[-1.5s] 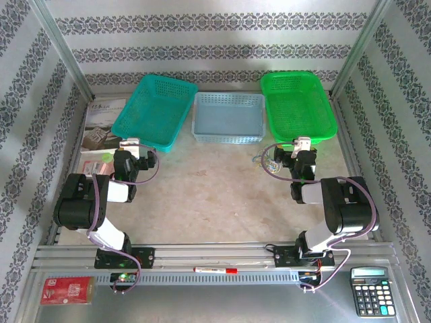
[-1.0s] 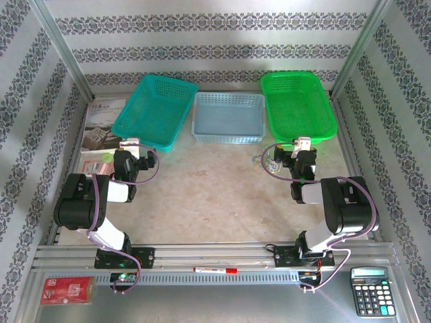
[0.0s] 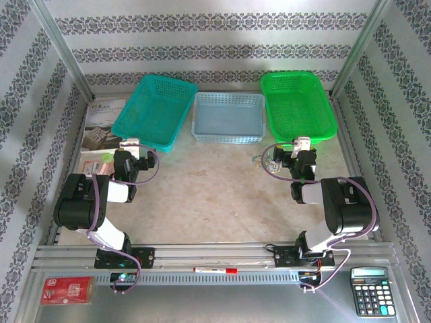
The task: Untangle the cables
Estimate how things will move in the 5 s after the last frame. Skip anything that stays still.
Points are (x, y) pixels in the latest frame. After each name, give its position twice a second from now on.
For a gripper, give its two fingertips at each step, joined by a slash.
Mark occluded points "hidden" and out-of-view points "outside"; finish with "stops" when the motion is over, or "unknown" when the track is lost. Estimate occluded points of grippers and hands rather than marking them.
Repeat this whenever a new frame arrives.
tangled bundle of colored cables: (268, 162) (268, 162) (268, 162) (268, 162) (268, 162) (268, 163) (266, 164) (258, 168) (234, 179) stops
thin yellow cable: (268, 162) hidden hidden hidden hidden hidden hidden hidden hidden (234, 176) (234, 176)
thin white cable: (271, 166) (271, 166) (271, 166) (271, 166) (271, 166) (271, 166) (267, 167) (265, 168) hidden (234, 179) (234, 179)
thin yellow cable: (268, 164) (268, 164) (268, 164) (268, 164) (268, 164) (268, 164) hidden hidden hidden (235, 180) (235, 180)
robot's left gripper: (128, 149)/(151, 149) (119, 135)/(144, 133) (137, 135)/(157, 129) (147, 150)/(166, 141) (167, 142)/(186, 136) (167, 146)/(186, 140) (165, 152)/(182, 147) (169, 157)/(186, 151) (172, 159)/(189, 153) (174, 161)/(190, 155) (176, 164)/(192, 158)
robot's right gripper: (281, 146)/(304, 147) (295, 132)/(320, 138) (281, 125)/(298, 131) (251, 149)/(270, 152) (256, 155)/(276, 159) (261, 153)/(282, 159) (264, 155)/(285, 162) (242, 161)/(259, 163) (226, 166)/(244, 165) (244, 173)/(258, 176) (235, 156)/(245, 156)

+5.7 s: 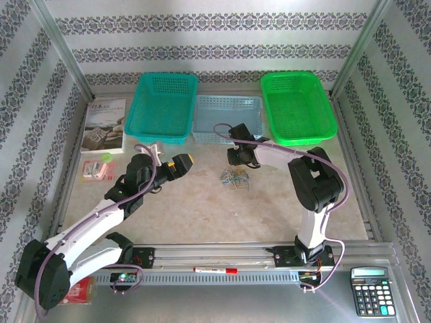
tangled bundle of colored cables: (234, 178) (234, 178) (235, 165) (231, 178) (219, 184) (215, 185) (214, 186) (213, 186) stops
thin yellow cable: (234, 176) (234, 175) (235, 161) (229, 169) (217, 169) (216, 158) (218, 145) (222, 130) (229, 115) (227, 118) (227, 119)
thin white cable: (234, 179) (234, 179) (235, 165) (230, 179) (218, 186) (215, 187) (213, 187) (212, 186) stops
thin yellow cable: (235, 180) (235, 180) (235, 166) (231, 178) (219, 185) (216, 186) (215, 187) stops
robot's left gripper: (176, 164)/(191, 159) (176, 164)/(191, 158) (176, 165)/(192, 159) (178, 164)/(194, 162) (200, 170)/(217, 179) (206, 163)/(221, 170) (209, 175)/(217, 178) (204, 165)/(218, 172) (186, 156)/(205, 163) (182, 158)/(202, 163) (179, 164)/(199, 167)
robot's right gripper: (233, 158)/(240, 157) (235, 154)/(235, 154) (234, 134)/(234, 134) (227, 136)/(227, 136) (216, 137)/(217, 137) (209, 140)/(209, 140) (210, 119)/(210, 119) (233, 87)/(233, 87) (234, 81)/(234, 81) (225, 91)/(236, 91) (215, 137)/(227, 134)

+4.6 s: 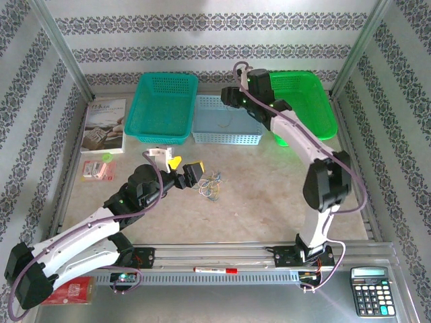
thin white cable: (209, 184) (209, 184) (209, 184) (209, 184) (210, 182) (211, 180) (214, 178) (214, 183) (220, 161) (226, 138) (232, 121)
robot's left gripper: (182, 158)/(201, 163) (179, 167)/(198, 169) (178, 169)/(198, 171) (179, 170)/(198, 171) (180, 170)/(199, 172) (179, 174)/(198, 177) (187, 175)/(207, 183) (202, 167)/(219, 176) (204, 177)/(214, 182) (202, 182)/(211, 186) (201, 184)/(210, 188)
robot's right gripper: (224, 93)/(235, 93) (219, 151)/(231, 149) (231, 176)/(241, 176) (225, 179)/(233, 179) (226, 175)/(226, 175) (220, 157)/(220, 157) (218, 158)/(218, 158) (213, 159)/(213, 159) (215, 137)/(215, 137) (245, 93)/(245, 93) (281, 56)/(281, 56)

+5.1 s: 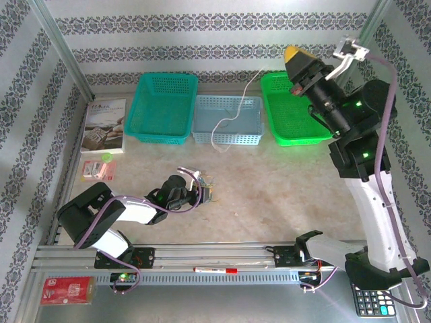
green plastic basket: (298, 108) (298, 108) (298, 108) (298, 108) (298, 108) (298, 108) (299, 110) (299, 117) stops
tangled bundle of colored cables: (205, 188) (204, 192) (199, 192) (197, 190) stops
thin white cable: (232, 118) (258, 97) (244, 104) (261, 107) (277, 109) (282, 110) (282, 112) (283, 118) stops
thin yellow cable: (207, 190) (205, 192) (200, 192) (199, 190) stops
robot's left gripper: (200, 185)/(209, 189) (198, 183)/(213, 189) (197, 163)/(215, 170) (191, 159)/(210, 165) (188, 155)/(207, 161) (189, 156)/(208, 163) (189, 155)/(209, 162) (187, 154)/(206, 160) (179, 163)/(199, 168) (163, 170)/(184, 169) (159, 180)/(179, 177)
robot's right gripper: (289, 49)/(289, 49) (304, 33)/(304, 33) (285, 47)/(285, 47) (308, 30)/(308, 30) (284, 97)/(284, 97) (297, 97)/(297, 97) (285, 127)/(286, 128) (281, 120)/(289, 127) (264, 110)/(273, 116) (216, 175)/(228, 175) (212, 179)/(223, 180)

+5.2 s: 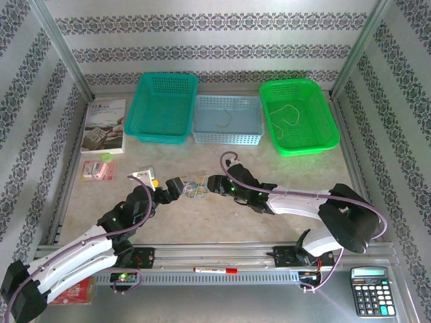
tangled bundle of colored cables: (195, 188) (196, 188) (198, 187) (204, 186) (210, 187) (210, 193) (210, 192) (208, 192) (205, 192) stops
thin yellow cable: (198, 187) (199, 187) (202, 185) (207, 183) (210, 182) (210, 181) (211, 165) (217, 148) (223, 130) (228, 116) (228, 118)
robot's left gripper: (158, 181)/(179, 178) (159, 182)/(180, 179) (161, 182)/(182, 181) (180, 177)/(200, 183) (197, 177)/(215, 188) (203, 175)/(217, 184) (204, 183)/(212, 188) (202, 181)/(214, 188) (188, 166)/(209, 173) (163, 149)/(185, 145) (173, 140)/(193, 137)
robot's right gripper: (210, 181)/(220, 183) (209, 184)/(213, 185) (213, 182)/(213, 182) (213, 169)/(213, 169) (212, 167)/(212, 167) (210, 166)/(210, 166) (211, 141)/(211, 141) (231, 117)/(231, 117) (244, 103)/(244, 103) (237, 84)/(237, 85) (226, 91)/(233, 94)

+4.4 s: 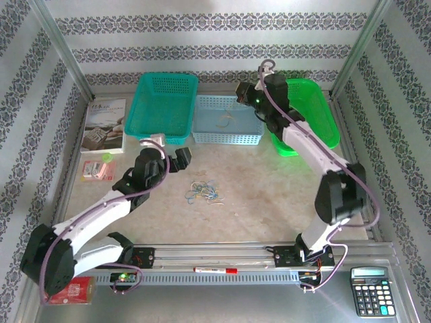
tangled bundle of colored cables: (203, 192) (203, 192) (203, 192) (203, 192) (203, 192) (203, 192) (203, 192) (205, 192) (207, 192) (208, 189) (208, 180)
robot's left gripper: (165, 151)/(187, 149) (172, 141)/(192, 137) (171, 147)/(191, 144) (168, 168)/(186, 164) (170, 174)/(187, 169) (178, 180)/(197, 178) (202, 166)/(218, 175) (206, 176)/(214, 182) (211, 180)/(212, 180) (213, 167)/(213, 167) (212, 165)/(212, 165)
robot's right gripper: (239, 87)/(239, 87) (226, 90)/(233, 93) (224, 101)/(232, 103) (220, 144)/(229, 144) (224, 166)/(234, 165) (226, 177)/(236, 178) (239, 172)/(249, 174) (246, 172)/(256, 175) (246, 172)/(255, 175) (238, 176)/(249, 178) (221, 176)/(232, 174)

